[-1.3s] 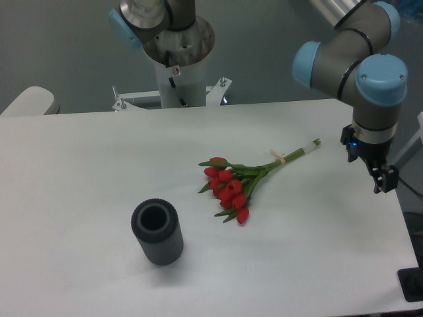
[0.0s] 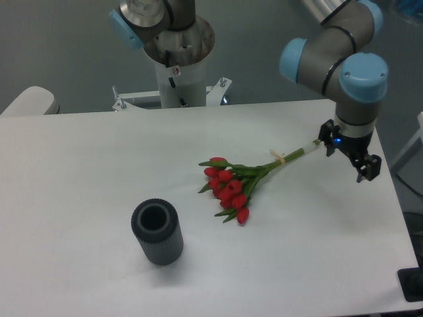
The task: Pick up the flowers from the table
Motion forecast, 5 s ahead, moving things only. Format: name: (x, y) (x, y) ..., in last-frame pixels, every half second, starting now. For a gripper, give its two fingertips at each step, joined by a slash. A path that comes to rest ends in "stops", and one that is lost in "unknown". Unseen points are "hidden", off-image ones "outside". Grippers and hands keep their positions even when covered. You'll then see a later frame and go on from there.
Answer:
red tulip bouquet: (244, 178) (244, 178) (244, 178) (244, 178) (244, 178) (244, 178) (244, 178) (245, 181) (251, 191) (242, 203) (228, 208)
gripper: (360, 177)/(332, 154) (325, 166)/(297, 146) (292, 159)/(265, 141) (271, 173)/(245, 154) (272, 173)/(252, 150) (268, 179)/(244, 159) (264, 185)/(239, 165) (256, 182)/(249, 176) (261, 185)/(256, 180) (263, 207)/(255, 202) (233, 212)/(224, 206)

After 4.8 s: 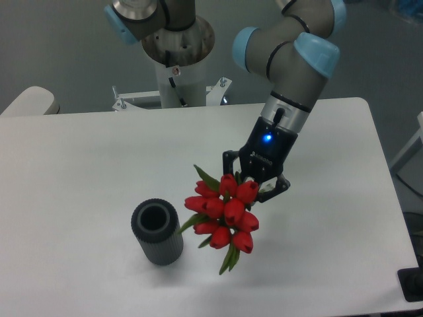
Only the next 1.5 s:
red tulip bouquet: (227, 211) (230, 201) (232, 190) (234, 182)
gripper: (245, 214)/(236, 208) (237, 201)/(227, 195) (244, 197)/(234, 191) (241, 192)/(230, 186)

